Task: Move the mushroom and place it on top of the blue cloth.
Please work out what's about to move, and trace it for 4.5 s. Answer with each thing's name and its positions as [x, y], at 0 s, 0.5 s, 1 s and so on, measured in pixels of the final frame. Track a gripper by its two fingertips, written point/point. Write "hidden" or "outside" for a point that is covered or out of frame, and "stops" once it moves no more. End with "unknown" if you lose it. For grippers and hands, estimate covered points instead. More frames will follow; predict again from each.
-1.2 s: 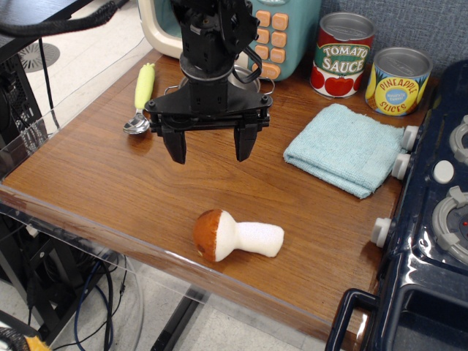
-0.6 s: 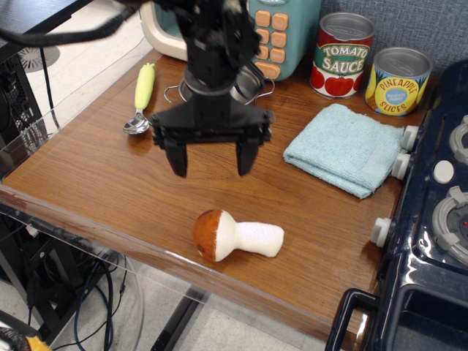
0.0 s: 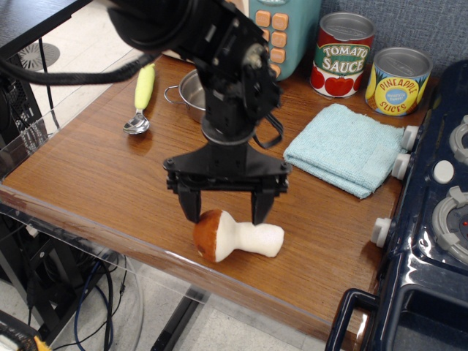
plush mushroom with brown cap: [237, 236] [235, 240] [233, 243] [240, 213] [295, 149] [332, 128] [343, 139] stops
black robot gripper: [194, 222]/[257, 224] [196, 236]/[247, 239] [197, 245]/[239, 248] [203, 213]/[244, 216] [259, 148]/[299, 151] [299, 127]/[336, 131] [306, 137]/[348, 143] [296, 131]/[348, 135] [285, 115]/[342, 114] [271, 105]/[331, 97]

